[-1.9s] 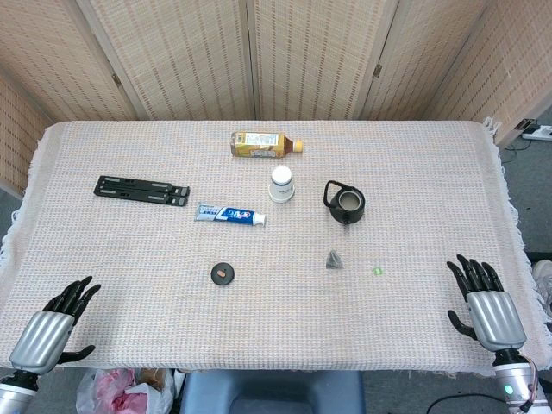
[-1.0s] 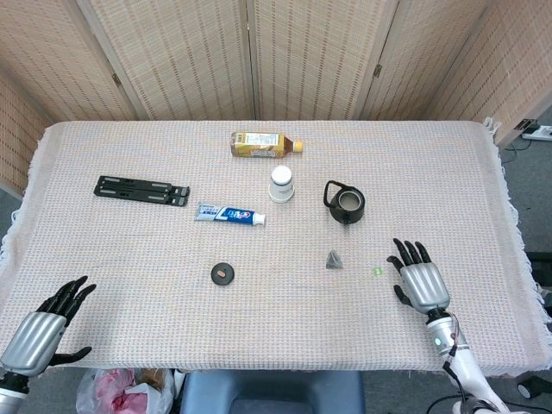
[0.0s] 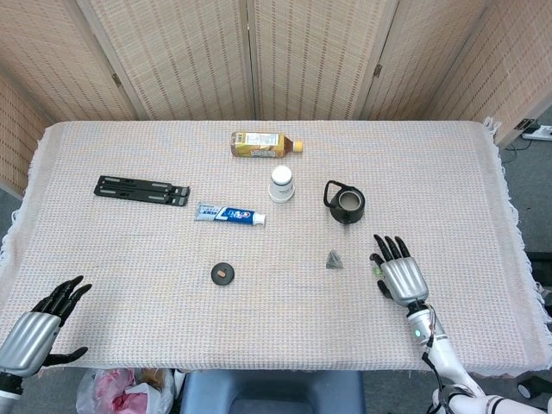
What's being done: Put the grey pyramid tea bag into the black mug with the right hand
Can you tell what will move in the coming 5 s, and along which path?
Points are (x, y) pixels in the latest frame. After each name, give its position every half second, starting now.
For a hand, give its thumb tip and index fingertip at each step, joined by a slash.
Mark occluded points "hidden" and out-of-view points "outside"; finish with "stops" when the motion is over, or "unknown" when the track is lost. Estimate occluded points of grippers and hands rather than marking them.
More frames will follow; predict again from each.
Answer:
grey pyramid tea bag: (334, 260) (334, 260) (334, 260) (334, 260) (334, 260) (338, 258) (355, 244) (348, 229) (339, 218) (339, 211) (342, 209)
left robot hand: (87, 348)/(91, 285) (86, 348)/(91, 284) (86, 347)/(90, 283) (86, 347)/(89, 283) (86, 347)/(90, 283) (87, 346)/(92, 283) (88, 344)/(92, 281) (87, 338)/(90, 276) (86, 334)/(89, 272) (86, 332)/(87, 270) (85, 330)/(86, 269)
right robot hand: (379, 281)/(371, 258) (379, 279)/(376, 267) (377, 276)/(377, 269) (377, 273)/(377, 270) (379, 267)/(379, 263) (377, 247)/(377, 244) (368, 217)/(368, 214) (365, 196)/(365, 193) (359, 183)/(359, 179) (353, 176)/(353, 172) (355, 170)/(355, 167)

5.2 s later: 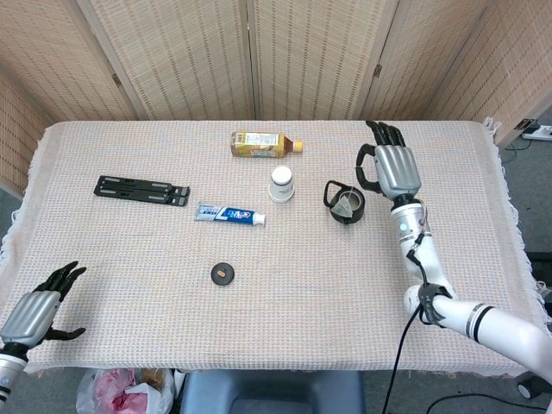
grey pyramid tea bag: (342, 208) (351, 201) stops
right robot hand: (358, 167)/(358, 165) (362, 171)/(362, 168) (380, 189)/(380, 186) (405, 219)/(405, 194) (410, 229)/(404, 189) (398, 218)/(384, 191) (382, 220)/(367, 198) (375, 219)/(361, 199) (369, 219)/(356, 199) (365, 221)/(353, 201) (364, 222)/(352, 202)

